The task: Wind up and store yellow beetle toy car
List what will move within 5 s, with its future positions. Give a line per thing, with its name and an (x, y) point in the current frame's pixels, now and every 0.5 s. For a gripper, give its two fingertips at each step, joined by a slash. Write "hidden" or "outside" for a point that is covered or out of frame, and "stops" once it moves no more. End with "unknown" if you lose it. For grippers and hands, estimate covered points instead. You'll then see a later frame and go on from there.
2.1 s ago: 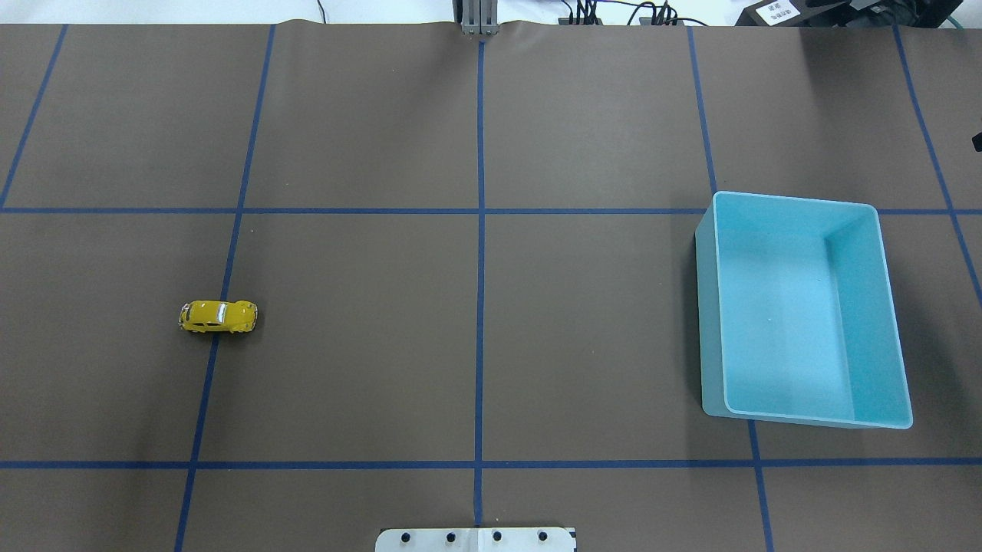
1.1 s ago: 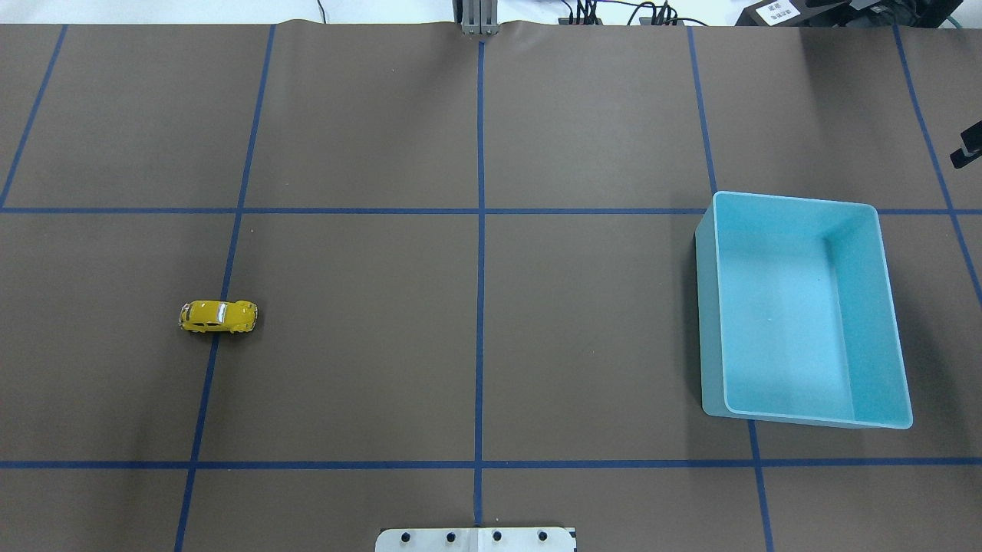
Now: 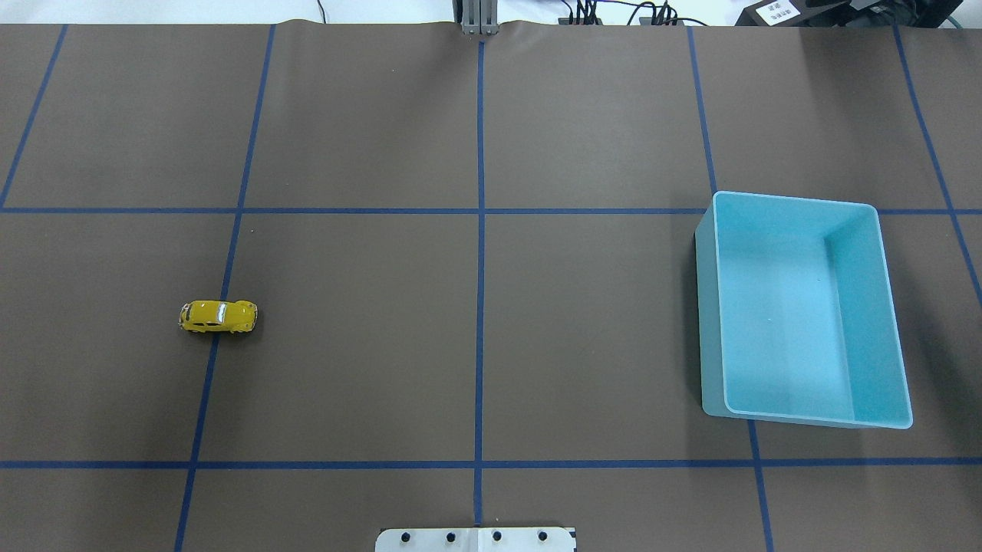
robot's left gripper: outside outside outside (65, 256)/(83, 325) (166, 255)/(166, 325) (203, 274)/(197, 337) (217, 290)/(210, 348) (232, 289)/(225, 344) (232, 290)/(226, 344) stops

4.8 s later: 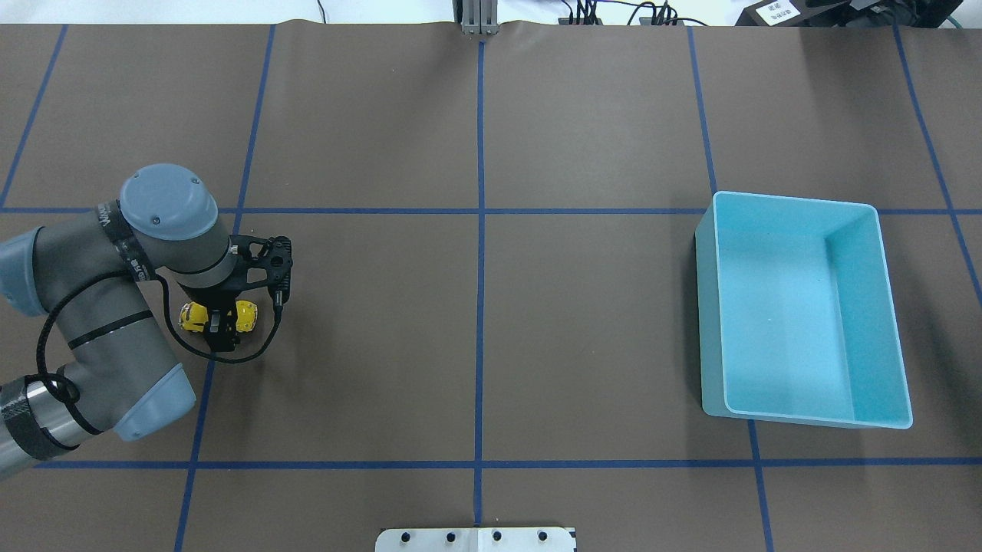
yellow beetle toy car: (218, 316) (218, 316) (218, 316) (218, 316) (220, 315) (230, 310) (238, 306) (240, 302) (240, 300) (246, 298) (249, 298)
robot's left gripper: (239, 287)/(234, 340) (237, 288)/(232, 341) (239, 291)/(234, 339) (242, 291)/(237, 338) (243, 301)/(239, 329) (252, 295)/(248, 325) (260, 290)/(257, 320) (261, 286)/(259, 316) (264, 282)/(263, 313) (265, 283)/(264, 313) (273, 280)/(270, 310)
robot's right gripper: outside outside outside outside outside outside outside outside outside stops

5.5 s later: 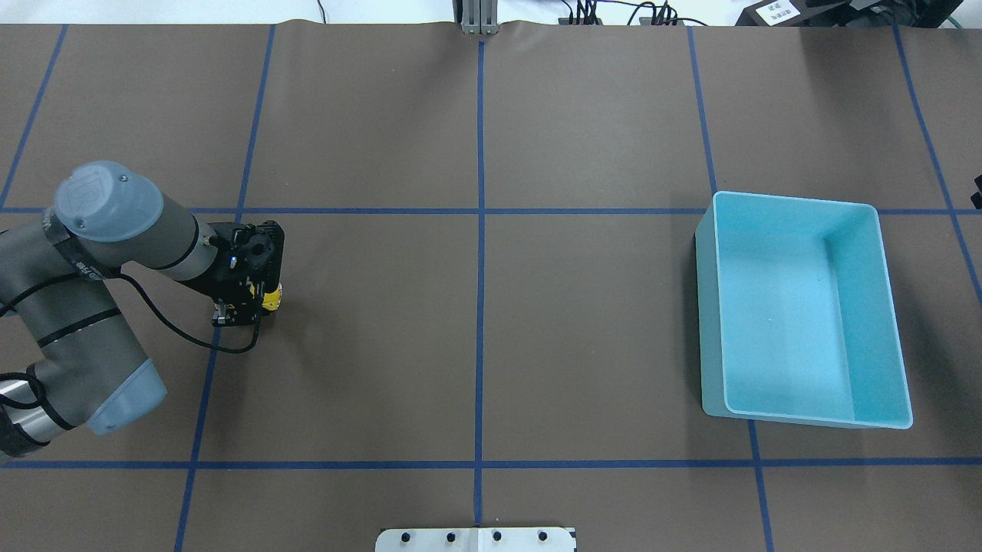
yellow beetle toy car: (249, 299) (242, 300) (224, 306) (208, 311) (192, 317) (174, 322) (158, 322) (159, 321) (167, 321) (294, 337) (493, 361)
robot's left gripper: (269, 282)/(265, 311) (265, 283)/(261, 312) (249, 289)/(244, 318) (230, 295)/(224, 325) (215, 303)/(209, 332) (197, 310)/(189, 340) (182, 308)/(173, 338) (179, 308)/(170, 338) (176, 305)/(163, 344) (167, 292)/(149, 345) (156, 284)/(138, 337)
robot's right gripper: (976, 204)/outside (976, 209)/outside (971, 208)/outside (969, 209)/outside (966, 210)/outside (964, 211)/outside (963, 212)/outside (961, 214)/outside stops

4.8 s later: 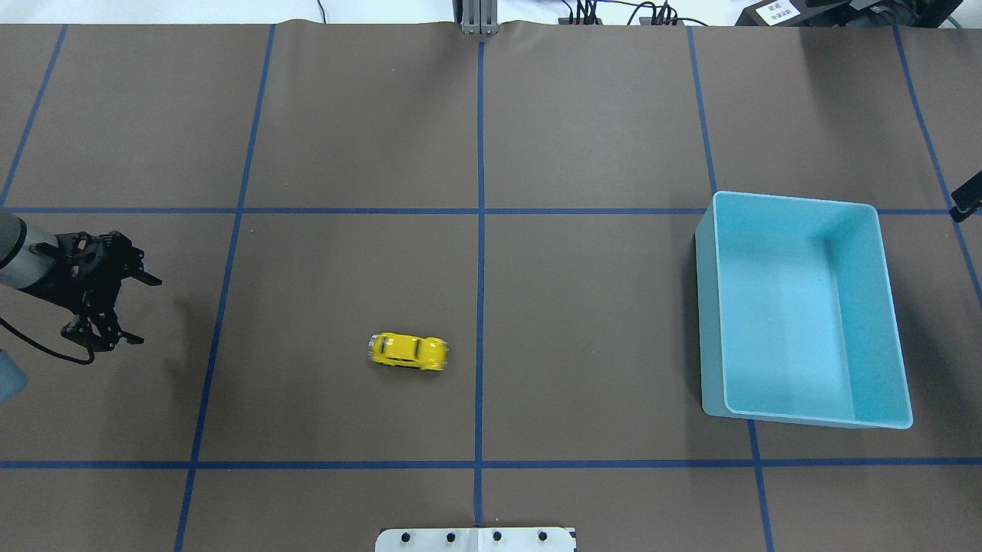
yellow beetle toy car: (408, 351) (605, 375) (653, 381) stops
robot's left gripper: (159, 287)/(142, 340) (153, 281)/(136, 334) (134, 261)/(127, 314) (89, 218)/(104, 262) outside/(26, 160) outside outside outside outside outside outside
robot's right gripper: (955, 218)/outside (955, 217)/outside (953, 218)/outside (928, 203)/outside (886, 179)/(947, 184) (759, 186)/(814, 214) (665, 196)/(714, 234) (614, 245)/(647, 294) (630, 289)/(650, 341) (636, 327)/(651, 380) (646, 356)/(661, 412)

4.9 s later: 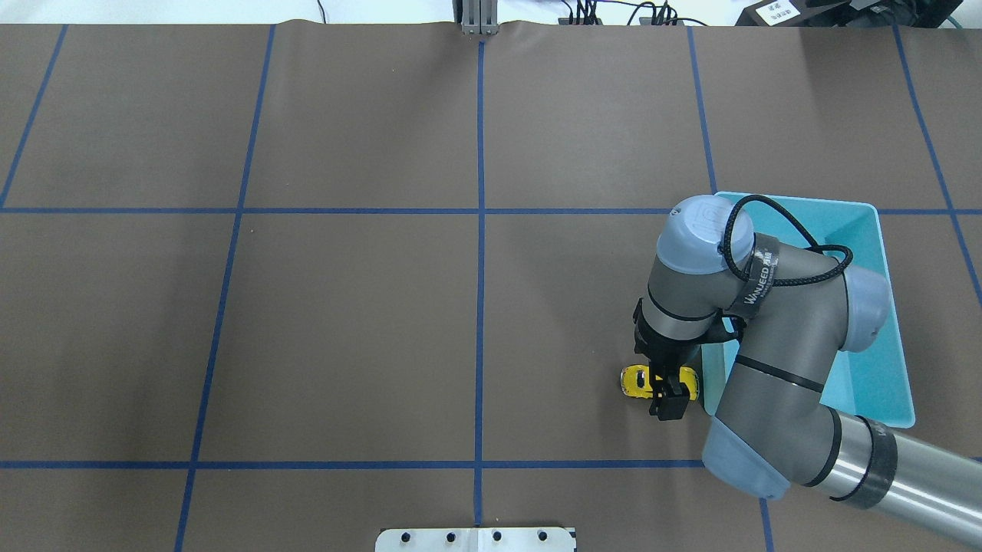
yellow beetle toy car: (660, 382) (660, 382) (660, 382) (660, 382) (658, 387) (652, 393) (641, 387) (646, 360) (685, 317) (751, 299) (796, 295)
robot's right gripper: (642, 355)/(657, 410) (673, 367)/(689, 423) (666, 365)/(683, 422) (661, 363)/(677, 420) (653, 370)/(667, 419) (646, 379)/(656, 412) (632, 378)/(641, 407) (635, 353)/(644, 382) (670, 289)/(685, 316) (725, 258)/(746, 283) (791, 300)/(822, 319)

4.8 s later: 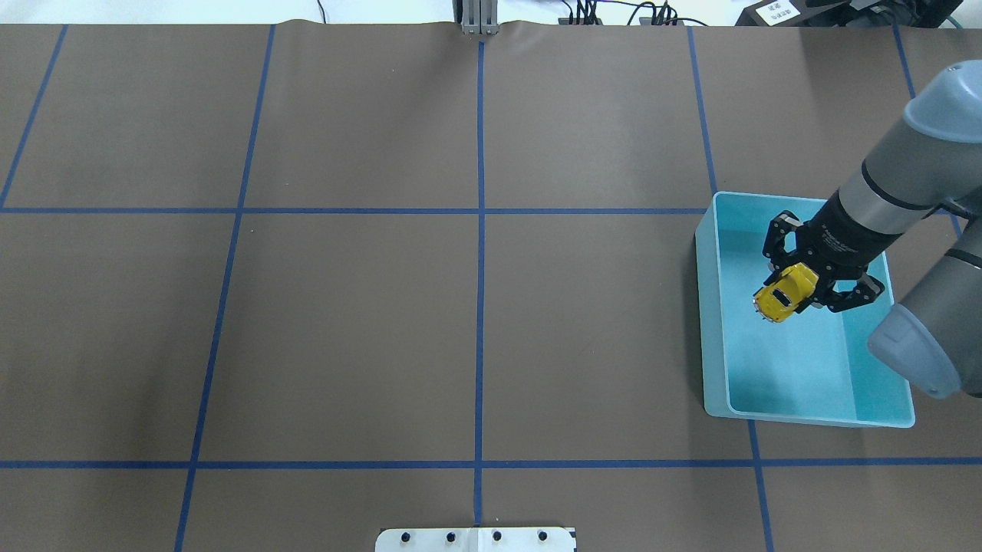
yellow beetle toy car: (789, 288) (806, 303) (821, 317) (807, 316) (791, 314) (781, 312) stops
robot's right gripper: (769, 286)/(797, 308) (812, 312)/(846, 325) (797, 317)/(831, 323) (787, 316)/(818, 320) (771, 315)/(801, 318) (761, 313)/(789, 316) (752, 313)/(785, 316) (742, 292)/(798, 300) (728, 228)/(787, 236) (783, 158)/(842, 159) (915, 129)/(971, 123)

